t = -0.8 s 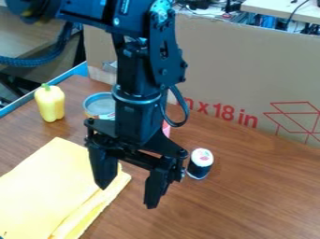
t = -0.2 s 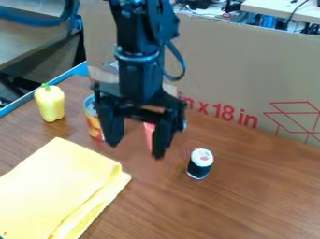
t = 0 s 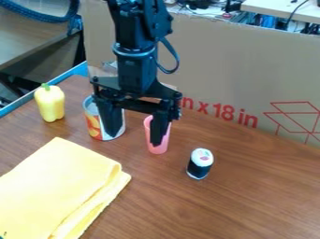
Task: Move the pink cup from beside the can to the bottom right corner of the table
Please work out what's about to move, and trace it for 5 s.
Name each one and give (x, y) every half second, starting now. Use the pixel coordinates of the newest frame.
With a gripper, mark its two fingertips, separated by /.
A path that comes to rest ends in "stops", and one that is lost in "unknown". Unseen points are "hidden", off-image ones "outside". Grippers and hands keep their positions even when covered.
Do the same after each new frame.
pink cup: (158, 134) (158, 134) (158, 134) (158, 134) (158, 134) (173, 123) (242, 121) (297, 203) (298, 230) (293, 228) (289, 228)
black robot gripper: (114, 136)/(156, 146) (121, 119)/(161, 121) (122, 120)/(159, 122) (124, 129)/(159, 130) (133, 137)/(157, 136) (156, 125)/(166, 124) (222, 120)/(234, 118) (277, 196)/(292, 198) (278, 221)/(294, 223) (265, 222)/(288, 228) (257, 223)/(283, 232)

